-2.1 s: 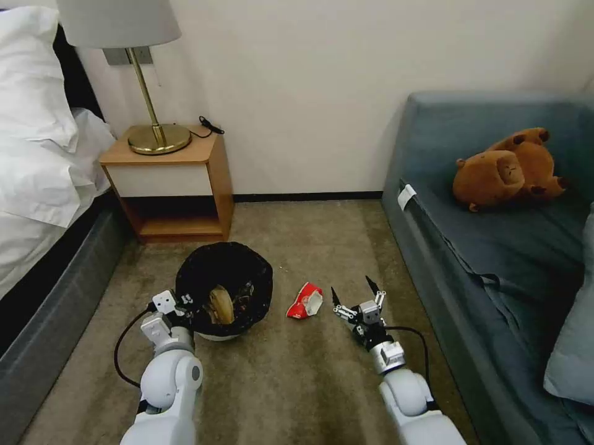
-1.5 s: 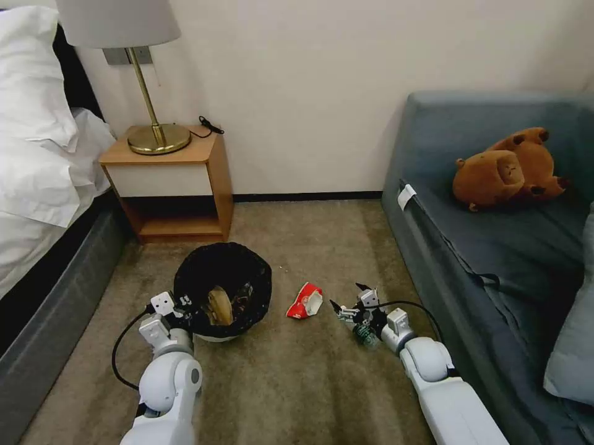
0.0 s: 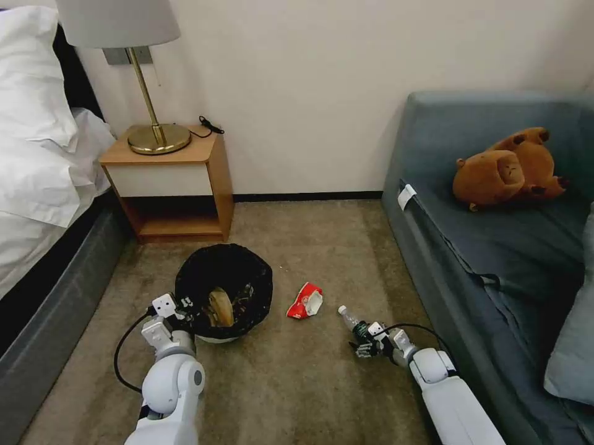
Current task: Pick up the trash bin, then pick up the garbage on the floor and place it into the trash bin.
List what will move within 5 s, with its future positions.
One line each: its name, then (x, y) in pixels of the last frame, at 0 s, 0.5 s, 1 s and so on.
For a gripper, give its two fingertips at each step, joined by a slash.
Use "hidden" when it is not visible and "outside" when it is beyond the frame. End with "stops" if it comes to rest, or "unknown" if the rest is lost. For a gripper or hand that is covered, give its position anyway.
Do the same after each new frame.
clear plastic bottle with green label: (360, 329) (358, 331) (344, 311) (322, 275) (266, 258) (249, 268) (246, 288) (238, 306) (231, 306) (228, 308) (225, 310)
robot's right gripper: (369, 326)/(350, 344) (363, 334)/(355, 342) (361, 327)/(357, 331) (330, 276)/(323, 280) (264, 256)/(257, 260) (256, 274)/(247, 280) (267, 276)/(243, 293) (290, 250)/(258, 267) (329, 246)/(298, 253) (324, 269)/(296, 272) (321, 287)/(295, 289)

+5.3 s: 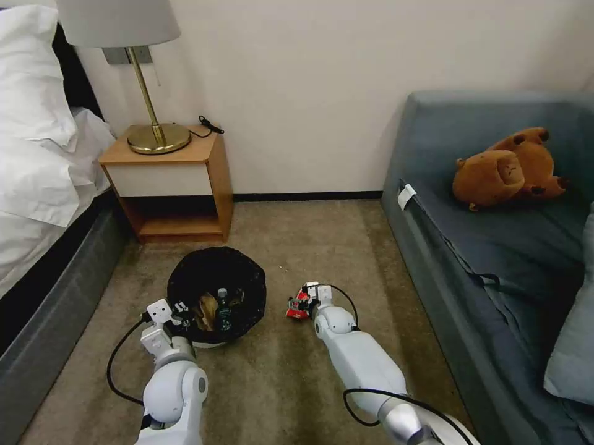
white trash bin with black liner: (216, 296) (216, 299) (218, 296) (218, 295) (218, 296) (221, 296) (223, 296) (225, 295) (225, 296) (217, 285) (189, 265)
crushed red paper cup: (305, 301) (305, 301) (307, 301) (306, 302) (305, 289) (296, 248) (258, 252) (234, 269) (226, 299) (219, 295) (194, 272)
robot's left gripper: (173, 299)/(175, 298) (171, 303)/(173, 302) (174, 299)/(176, 298) (175, 299)/(176, 298) (175, 300)/(176, 299) (179, 299)/(181, 298) (181, 299)/(182, 298) (183, 298)/(185, 297) (184, 297)/(185, 297) (182, 293)/(183, 292) (146, 280)/(147, 279)
robot's right gripper: (318, 295)/(291, 297) (319, 303)/(293, 306) (316, 303)/(304, 305) (311, 304)/(311, 304) (310, 292)/(310, 292) (305, 246)/(305, 246) (258, 236)/(257, 236) (249, 274)/(246, 276) (259, 263)/(241, 275) (326, 216)/(290, 224) (387, 249)/(351, 251)

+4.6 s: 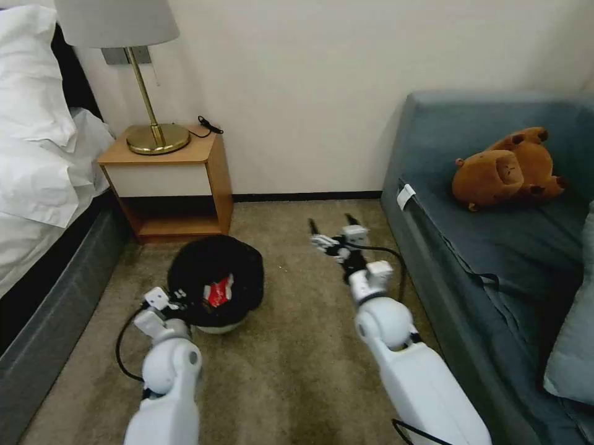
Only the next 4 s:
white trash bin with black liner: (215, 283) (182, 261) (183, 254) (182, 263) stops
crushed red paper cup: (218, 292) (187, 267) (189, 258) hidden hidden hidden hidden hidden hidden
robot's left gripper: (176, 289)/(177, 288) (144, 276)/(145, 275) (150, 263)/(151, 262) (143, 269)/(151, 257) (126, 262)/(152, 239) (171, 249)/(208, 248) (194, 260)/(229, 266) (190, 261)/(225, 259) (190, 261)/(225, 260)
robot's right gripper: (348, 216)/(311, 221) (390, 261)/(354, 262) (394, 285)/(360, 286) (388, 287)/(354, 289) (399, 270)/(363, 270) (416, 246)/(378, 247) (409, 256)/(372, 259) stops

